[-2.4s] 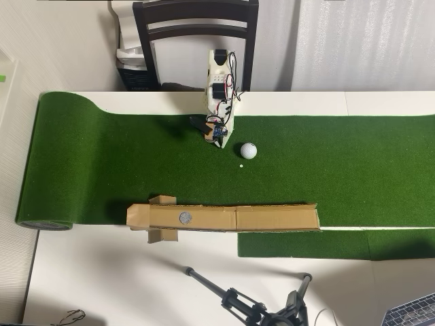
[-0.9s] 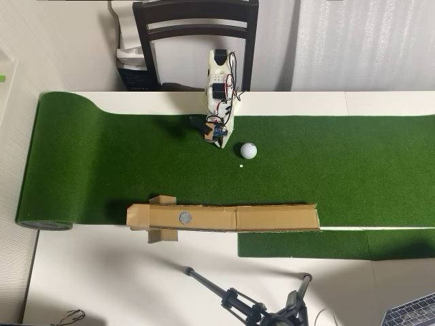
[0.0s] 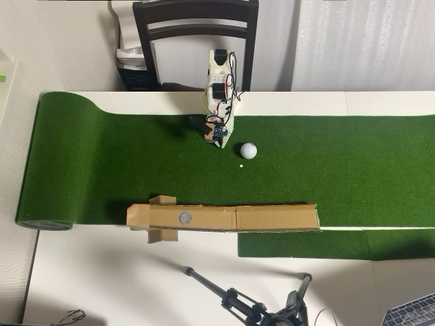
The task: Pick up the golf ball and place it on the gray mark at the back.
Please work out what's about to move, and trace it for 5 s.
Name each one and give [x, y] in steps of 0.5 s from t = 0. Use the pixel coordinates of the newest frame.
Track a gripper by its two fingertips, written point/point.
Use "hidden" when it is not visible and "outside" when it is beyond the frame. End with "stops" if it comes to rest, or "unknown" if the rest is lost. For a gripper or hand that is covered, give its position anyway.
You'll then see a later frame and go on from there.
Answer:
gripper: [222, 148]/[222, 148] [222, 148]/[222, 148] [222, 148]/[222, 148] [222, 148]/[222, 148] [222, 148]/[222, 148] [222, 146]/[216, 145] [222, 144]/[213, 142] [230, 141]/[218, 140] [244, 140]/[222, 141] [251, 144]/[229, 145] [264, 146]/[241, 146]

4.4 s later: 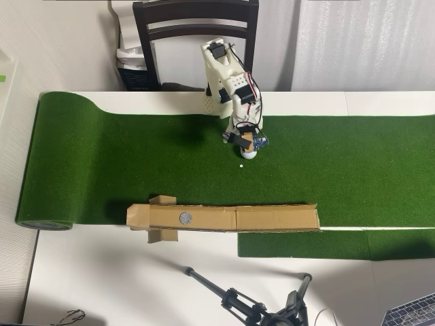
gripper: [250, 142]/[228, 143] [261, 149]/[238, 150] [266, 142]/[243, 142] [260, 149]/[238, 147] [262, 153]/[240, 151] [260, 154]/[239, 151] [260, 154]/[239, 151] [258, 154]/[237, 150] [257, 148]/[236, 145] [260, 151]/[239, 148] [261, 152]/[240, 148]

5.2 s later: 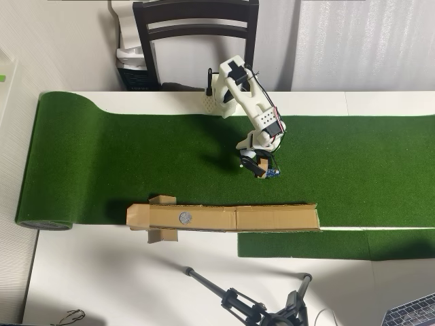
white golf ball: [249, 151] [249, 151] [250, 151] [252, 152] [252, 152] [252, 153] hidden hidden hidden [203, 209] [204, 223]
gripper: [260, 152]/[240, 148] [260, 156]/[239, 152] [259, 156]/[242, 152] [260, 157]/[243, 154] [260, 158]/[245, 154] [259, 158]/[245, 155] [259, 160]/[245, 156] [258, 167]/[243, 162] [227, 191]/[211, 187] [213, 218]/[195, 217] [216, 230]/[198, 232]

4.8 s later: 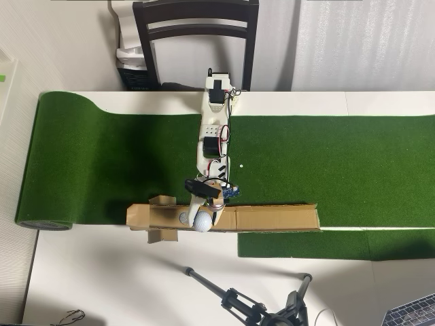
white golf ball: [202, 221] [206, 225] [202, 221] [199, 216] [195, 212] [189, 211] [186, 211] [185, 214] stops
gripper: [212, 227]/[194, 228] [216, 229]/[198, 230] [213, 224]/[196, 227] [212, 224]/[196, 228] [203, 215]/[187, 218] [194, 214]/[178, 216] [194, 214]/[178, 215] [193, 218]/[176, 218] [195, 220]/[178, 221] stops

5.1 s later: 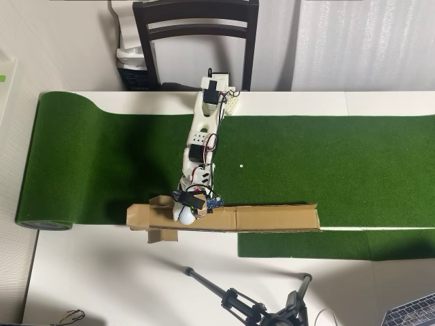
white golf ball: [187, 216] [208, 220] [315, 220] [407, 220] hidden hidden hidden hidden hidden hidden hidden
gripper: [195, 220]/[178, 221] [195, 220]/[173, 221] [195, 220]/[173, 221] [202, 208]/[182, 210] [201, 204]/[180, 205] [214, 177]/[194, 178] [225, 159]/[206, 160] [225, 145]/[206, 145] [224, 140]/[206, 140] [217, 154]/[199, 152] [217, 151]/[217, 151]

